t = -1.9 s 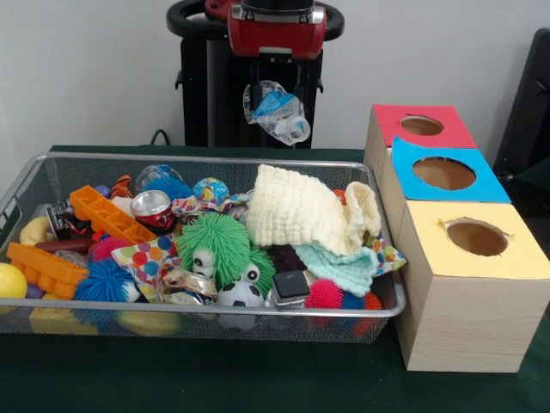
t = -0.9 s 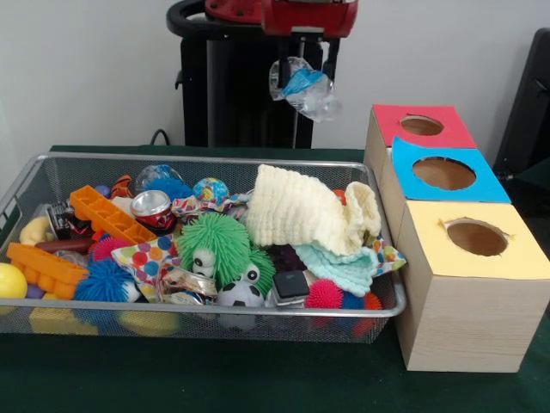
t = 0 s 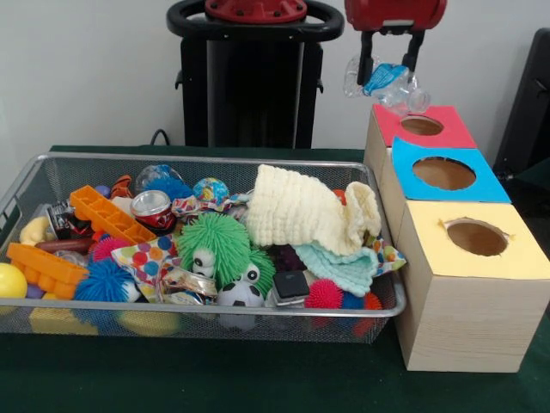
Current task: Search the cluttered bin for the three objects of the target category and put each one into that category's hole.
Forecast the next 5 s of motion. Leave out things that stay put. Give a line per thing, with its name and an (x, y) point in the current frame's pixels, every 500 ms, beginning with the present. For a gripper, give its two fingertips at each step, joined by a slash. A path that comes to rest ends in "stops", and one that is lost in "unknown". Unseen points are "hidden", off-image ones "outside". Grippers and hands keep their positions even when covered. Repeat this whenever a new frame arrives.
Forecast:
crushed clear plastic bottle with blue label: (387, 86) (417, 94) (448, 101) (473, 107) (483, 114) (486, 145) (480, 179) (482, 180) (482, 180) (453, 185) (442, 188)
gripper: (393, 83)/(366, 84) (425, 91)/(400, 93) (449, 97)/(424, 100) (477, 103)/(452, 107) (487, 110)/(460, 114) (488, 142)/(460, 145) (485, 173)/(458, 176) (487, 178)/(459, 181) (487, 178)/(459, 181) (462, 183)/(432, 186) (446, 188)/(419, 189)

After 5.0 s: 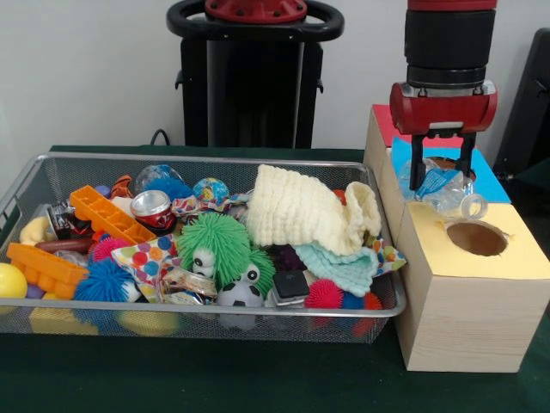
crushed clear plastic bottle with blue label: (442, 188) (443, 184) (443, 176) (439, 170) (447, 165) (463, 160) (464, 159) (463, 160) (463, 160) (454, 170) hidden
gripper: (446, 188)/(419, 189) (448, 185)/(422, 186) (445, 171)/(419, 173) (440, 163)/(415, 165) (452, 161)/(427, 162) (467, 156)/(444, 157) (466, 156)/(443, 157) (466, 156)/(442, 157) (466, 157)/(442, 158) (465, 160)/(437, 161) (460, 167)/(431, 167)

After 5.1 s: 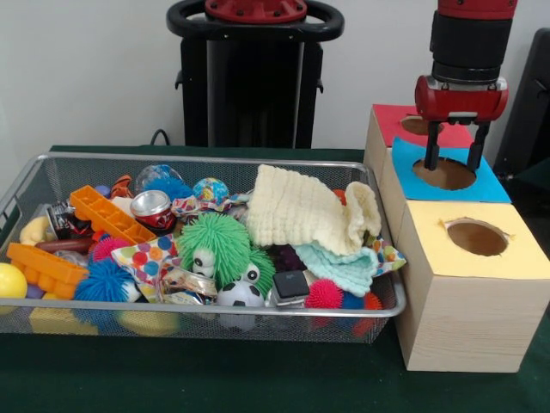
gripper: (460, 167)/(431, 167) (459, 164)/(429, 164) (459, 147)/(429, 147) (464, 128)/(432, 128) (435, 131)/(435, 131) (438, 131)/(438, 131) (437, 135)/(437, 135) (428, 144)/(428, 144) (390, 158)/(390, 158) (366, 163)/(366, 163) (359, 164)/(359, 164)

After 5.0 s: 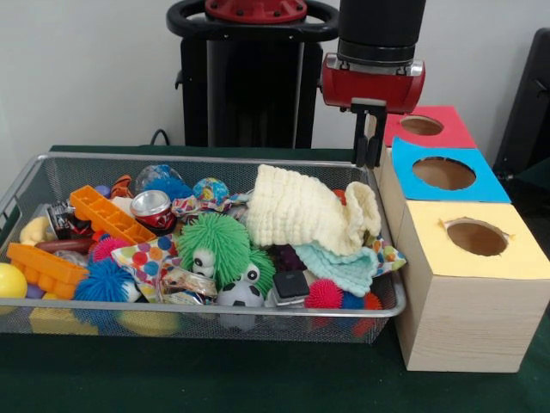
gripper: (359, 164)/(359, 164) (349, 165)/(349, 165) (348, 172)/(348, 172) (351, 181)/(351, 181) (352, 183)/(352, 183) (349, 188)/(349, 188) (328, 191)/(328, 191) (298, 193)/(298, 193) (281, 190)/(281, 190) (252, 198)/(252, 198) (193, 209)/(193, 209)

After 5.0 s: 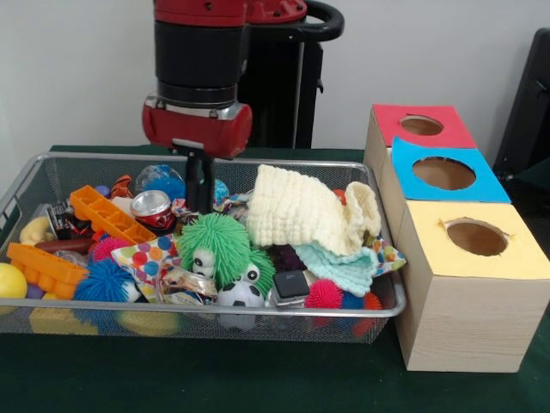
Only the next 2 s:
gripper: (193, 209)/(193, 209) (145, 220)/(145, 220) (140, 230)/(140, 230) (163, 239)/(163, 239) (165, 239)/(165, 239)

